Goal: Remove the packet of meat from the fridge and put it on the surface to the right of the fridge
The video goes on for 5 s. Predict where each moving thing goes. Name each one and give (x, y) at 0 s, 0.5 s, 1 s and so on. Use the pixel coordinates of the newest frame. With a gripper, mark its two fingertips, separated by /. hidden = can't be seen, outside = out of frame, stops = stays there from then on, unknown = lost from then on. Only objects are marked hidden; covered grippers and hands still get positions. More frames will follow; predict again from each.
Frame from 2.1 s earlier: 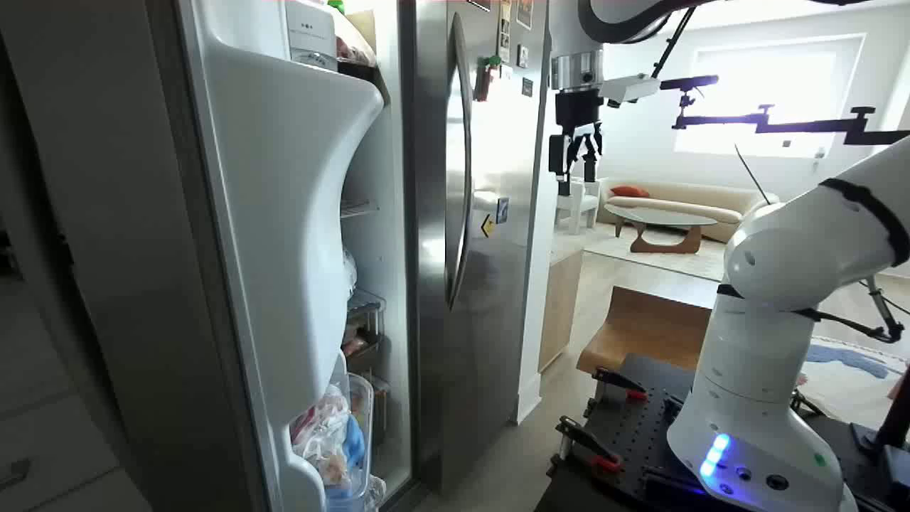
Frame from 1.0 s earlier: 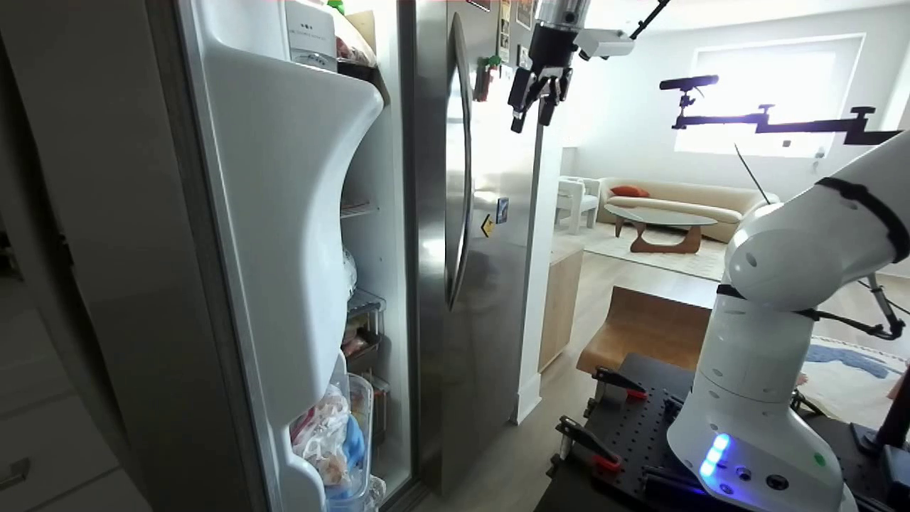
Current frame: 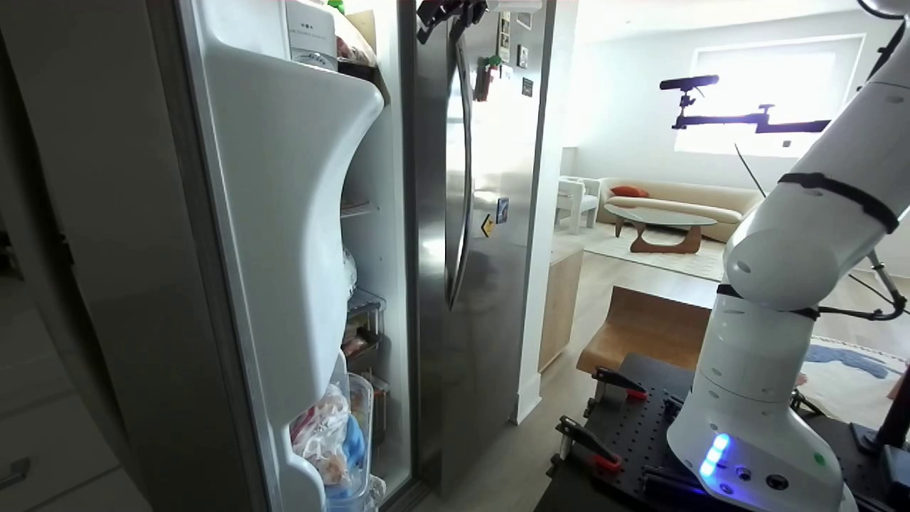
gripper: (451, 37)/(421, 39) (420, 16)/(389, 17) outside outside outside outside outside outside outside outside outside

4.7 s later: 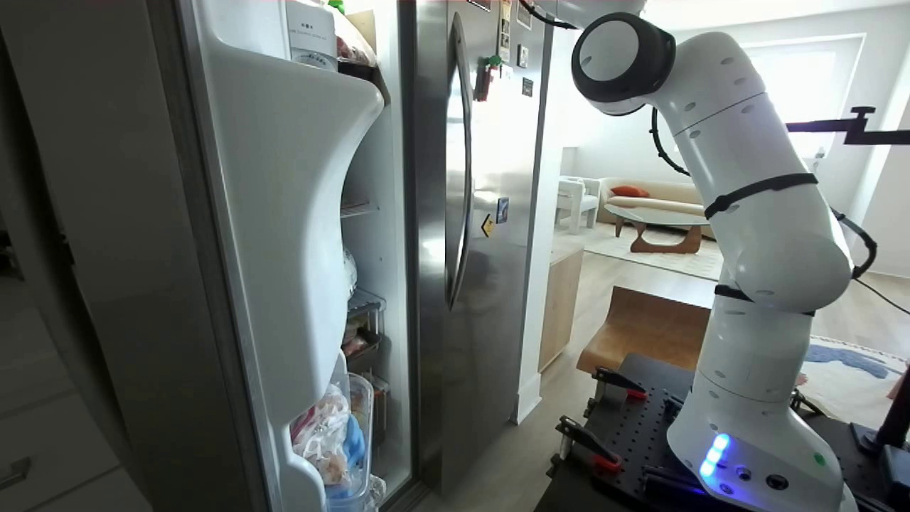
clear plastic bag of meat: (348, 40) (350, 37) (353, 36) (363, 23) (361, 27) (369, 16) (387, 20) (430, 31) (456, 38) (501, 46) (526, 60)

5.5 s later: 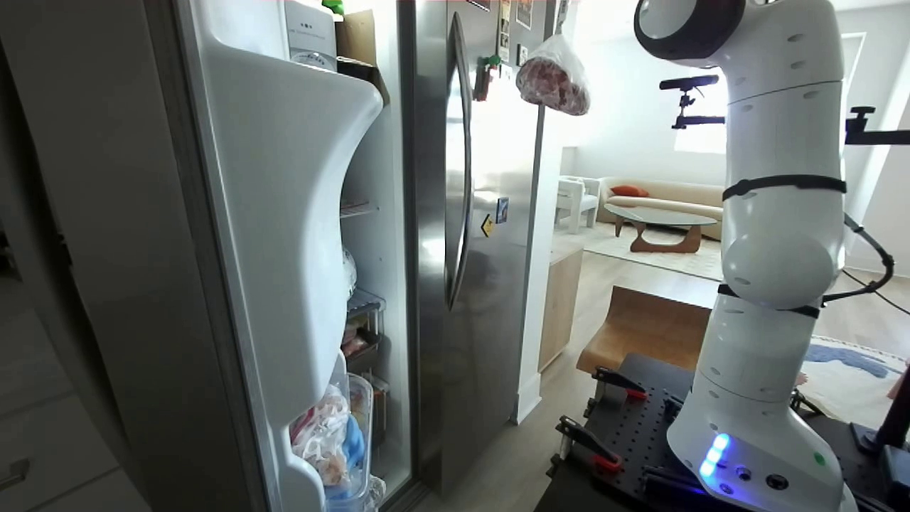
clear plastic bag of meat: (553, 75) (569, 97) (575, 111) (581, 120) (599, 123) (600, 125) (599, 133) (603, 152) (613, 165) (621, 178) (625, 190)
gripper: outside (574, 14)/(574, 14) (579, 36)/(579, 36) (588, 47)/(588, 47) (603, 49)/(603, 49) (606, 50)/(606, 50) (605, 57)/(604, 57) (613, 83)/(613, 83) (624, 100)/(624, 100) (631, 113)/(631, 113) (634, 126)/(634, 126)

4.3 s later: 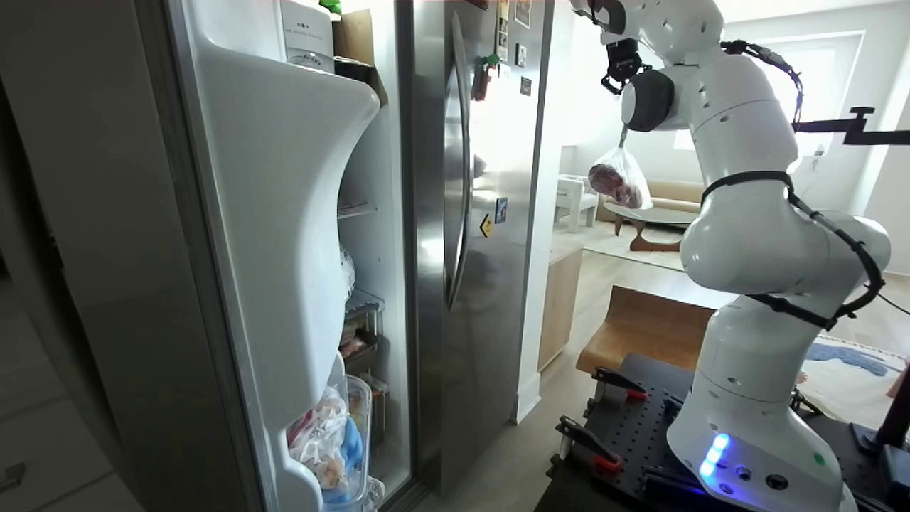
clear plastic bag of meat: (620, 174) (624, 186) (627, 199) (629, 210) (629, 218) (631, 232) (630, 244) (636, 253) (645, 260) (651, 266) (650, 270)
gripper: (629, 109)/(629, 109) (634, 121)/(633, 121) (634, 138)/(634, 138) (633, 154)/(633, 154) (635, 162)/(635, 163) (637, 177)/(636, 177) (635, 191)/(635, 192) (641, 201)/(641, 201) (652, 208)/(652, 208) (657, 215)/(657, 216) (656, 220)/(656, 220)

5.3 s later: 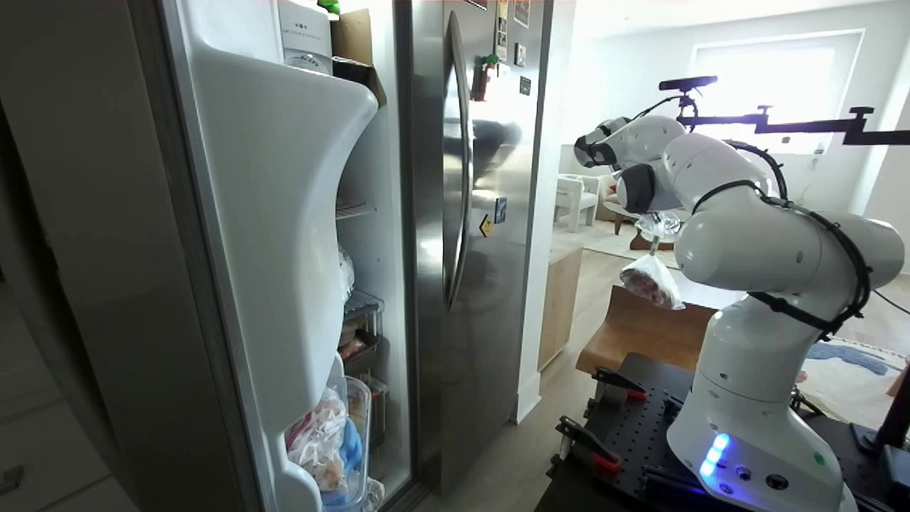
clear plastic bag of meat: (653, 274) (652, 276) (647, 296) (646, 302) (645, 306) (642, 312) (638, 321) stops
gripper: (659, 223)/(659, 223) (659, 224)/(658, 224) (654, 246)/(653, 246) (652, 253)/(652, 254) (652, 256)/(651, 256) (651, 261)/(651, 261) (658, 256)/(646, 263) (663, 245)/(638, 259) (663, 228)/(638, 240) (661, 217)/(641, 229) (664, 217)/(645, 229)

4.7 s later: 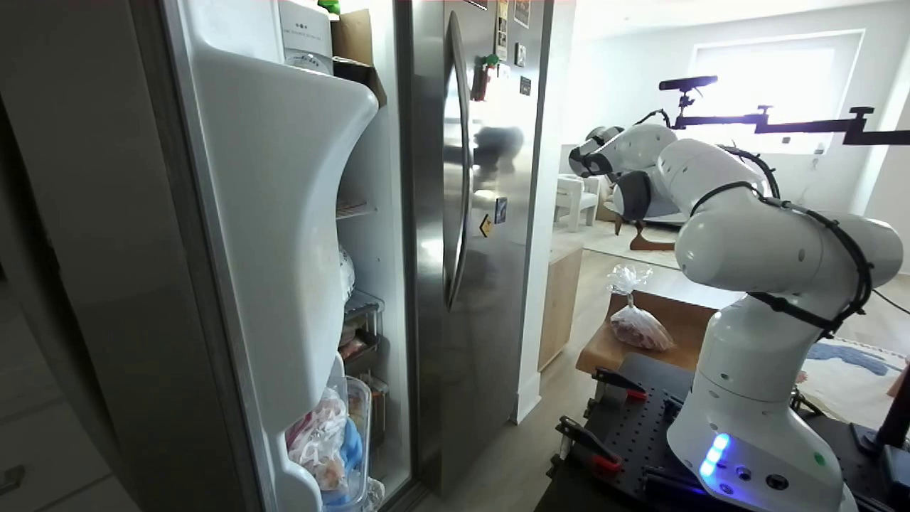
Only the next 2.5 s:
gripper: (661, 217)/(642, 228) (664, 217)/(645, 229) (641, 217)/(625, 228) (600, 202)/(589, 214) (598, 185)/(590, 197) (592, 169)/(587, 183)

